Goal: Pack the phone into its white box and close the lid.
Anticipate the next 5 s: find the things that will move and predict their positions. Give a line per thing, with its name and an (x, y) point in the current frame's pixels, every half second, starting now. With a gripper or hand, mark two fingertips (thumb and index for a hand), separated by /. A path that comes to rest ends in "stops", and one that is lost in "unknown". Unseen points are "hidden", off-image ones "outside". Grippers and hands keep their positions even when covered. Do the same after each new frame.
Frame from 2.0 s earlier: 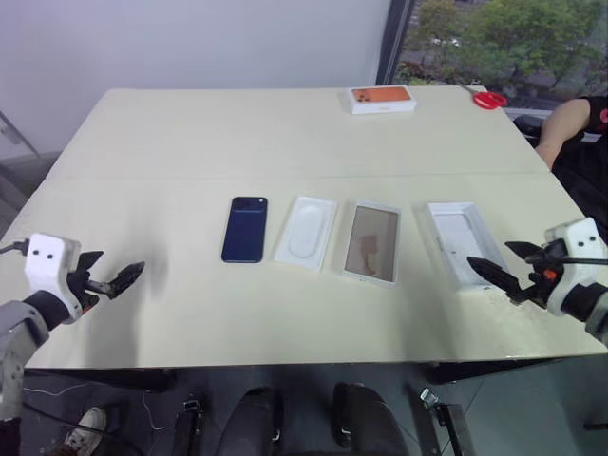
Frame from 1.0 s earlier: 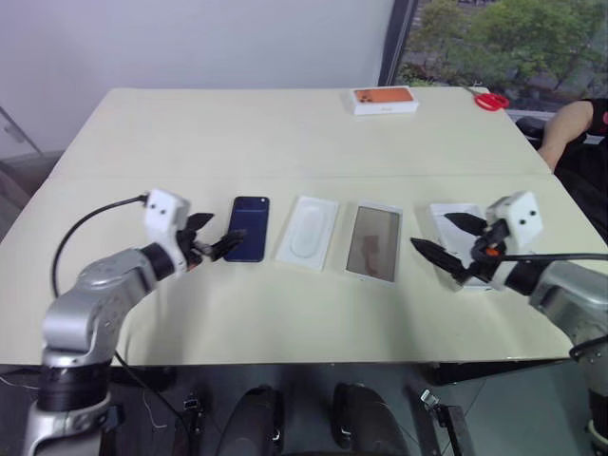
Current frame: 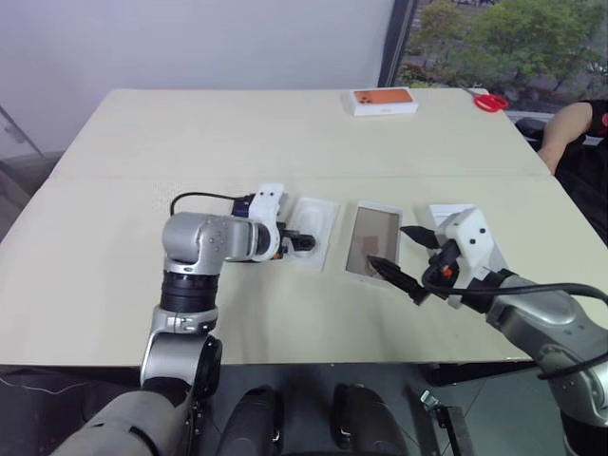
white insert tray: (309, 233) (315, 230) (331, 231) (353, 237) (375, 243) (375, 242) (374, 241) (373, 240) (371, 239) stops
left gripper: (314, 242)/(295, 244) (301, 243)/(299, 246) (317, 238)/(315, 240) (341, 240)/(339, 243) (366, 242)/(362, 245) (351, 251)/(327, 248) (323, 264)/(302, 246) (295, 276)/(278, 244) (291, 269)/(273, 237) (219, 214)/(190, 213) (231, 233)/(210, 237)
right gripper: (367, 256)/(400, 228) (367, 256)/(400, 229) (379, 255)/(414, 229) (395, 253)/(432, 227) (411, 250)/(449, 224) (399, 241)/(426, 223) (387, 229)/(402, 219) (376, 218)/(378, 215) (369, 237)/(371, 234) (326, 226)/(328, 223) (271, 237)/(273, 235)

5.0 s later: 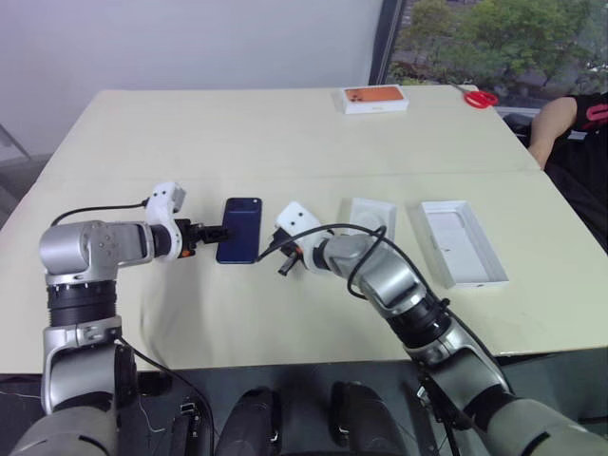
dark blue phone: (240, 230) (244, 227) (247, 221) (271, 213) (328, 197) (368, 233) (366, 233) (372, 236) stops
left gripper: (231, 233)/(210, 237) (245, 236)/(228, 241) (244, 234)/(235, 239) (263, 229)/(258, 234) (314, 216)/(311, 220) (356, 241)/(351, 245) (364, 237)/(349, 246) (372, 234)/(351, 246) (356, 243)/(353, 245) (354, 263)/(351, 262) (352, 282)/(350, 280)
right gripper: (271, 237)/(273, 235) (256, 242)/(258, 239) (256, 244)/(258, 241) (293, 241)/(295, 238) (376, 231)/(378, 228) (446, 245)/(447, 242) (447, 246)/(449, 243) (436, 244)/(438, 241) (424, 246)/(426, 243) (409, 256)/(411, 253) (395, 265)/(397, 262)

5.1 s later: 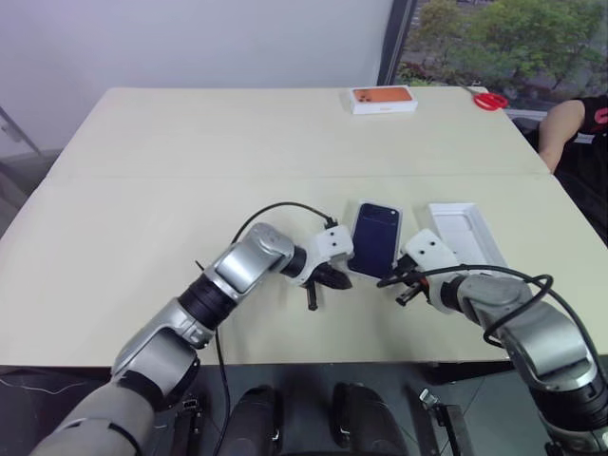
dark blue phone: (374, 240) (376, 243) (378, 247) (379, 253) stops
white box base: (374, 242) (376, 245) (378, 249) (379, 255) stops
white box lid with blue phone picture: (467, 245) (467, 245) (467, 245) (467, 245) (467, 245) (467, 245) (464, 245) (348, 188) (319, 243) (344, 254) (366, 259)
left gripper: (351, 286)/(350, 283) (354, 285)/(352, 282) (355, 281)/(353, 279) (356, 285)/(354, 282) (339, 276)/(337, 274) (313, 256)/(311, 255) (306, 259)/(304, 257) (284, 239)/(282, 237) (293, 237)/(291, 235) (327, 242)/(325, 240) (346, 247)/(344, 245)
right gripper: (392, 267)/(394, 264) (396, 270)/(398, 267) (401, 271)/(403, 268) (405, 276)/(407, 273) (414, 270)/(425, 269) (426, 256)/(452, 258) (438, 251)/(442, 253) (341, 200)/(345, 204) (313, 235)/(316, 238) (352, 229)/(355, 233) (395, 221)/(398, 223)

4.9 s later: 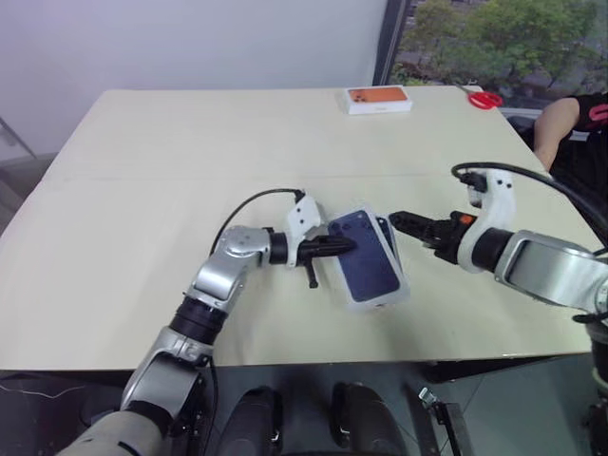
white box lid with blue phone picture: (367, 257) (362, 263) (362, 263) (362, 256) (370, 252) (379, 252) (382, 253) stops
left gripper: (356, 245)/(354, 243) (305, 254)/(303, 252) (325, 271)/(323, 269) (331, 255)/(329, 253) (339, 249)/(337, 247) (348, 245)/(346, 243) (351, 245)/(349, 244) stops
right gripper: (389, 217)/(391, 220) (421, 237)/(423, 235) (387, 250)/(389, 247) (386, 245)/(388, 242) (394, 244)/(396, 241) (403, 246)/(405, 243) (405, 247)/(407, 244) (407, 247)/(409, 244) stops

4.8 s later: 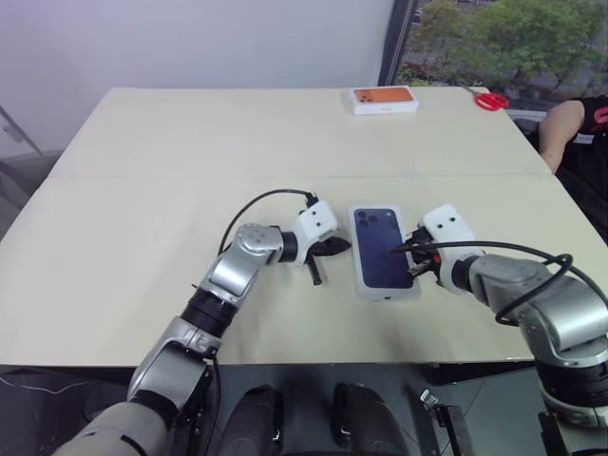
left gripper: (351, 246)/(350, 244) (355, 247)/(353, 245) (355, 247)/(353, 245) (353, 245)/(351, 243) (363, 227)/(361, 225) (372, 215)/(370, 213) (364, 216)/(362, 214) (327, 235)/(325, 233) (330, 253)/(328, 251) (343, 257)/(341, 255) (355, 261)/(353, 259)
right gripper: (407, 244)/(409, 241) (416, 252)/(418, 249) (414, 254)/(416, 251) (408, 245)/(410, 242) (404, 259)/(406, 257) (402, 272)/(404, 269) (404, 270)/(406, 267) (418, 260)/(420, 257) (417, 257)/(419, 254) stops

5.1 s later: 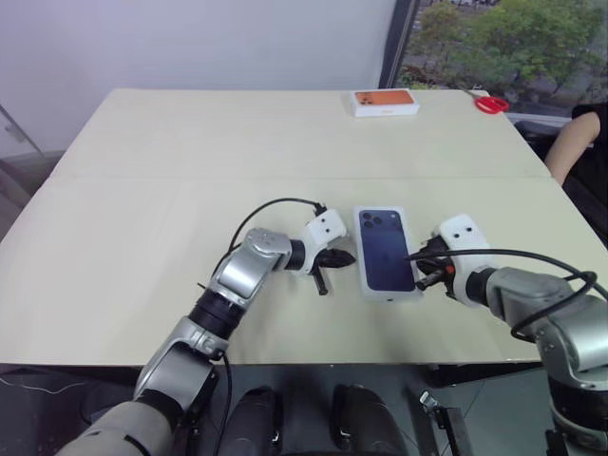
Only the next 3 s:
left gripper: (356, 260)/(354, 258) (357, 259)/(355, 258) (356, 259)/(354, 257) (367, 241)/(365, 240) (377, 227)/(375, 225) (346, 216)/(344, 214) (225, 219)/(223, 217)
right gripper: (415, 256)/(417, 253) (415, 255)/(417, 252) (414, 255)/(416, 252) (406, 273)/(408, 270) (398, 289)/(400, 286) (408, 262)/(409, 259) (418, 214)/(420, 211)
human hand: outside outside outside outside outside (537, 155)/(527, 149) (527, 141)/(517, 134)

